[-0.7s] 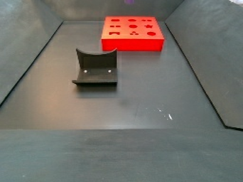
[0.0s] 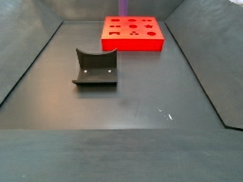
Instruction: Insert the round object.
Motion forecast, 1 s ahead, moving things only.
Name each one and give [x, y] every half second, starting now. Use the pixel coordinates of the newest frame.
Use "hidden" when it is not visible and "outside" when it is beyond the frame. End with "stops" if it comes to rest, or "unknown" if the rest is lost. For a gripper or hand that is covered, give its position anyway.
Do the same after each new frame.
purple cylindrical peg: [123, 8] [130, 12] [134, 13]

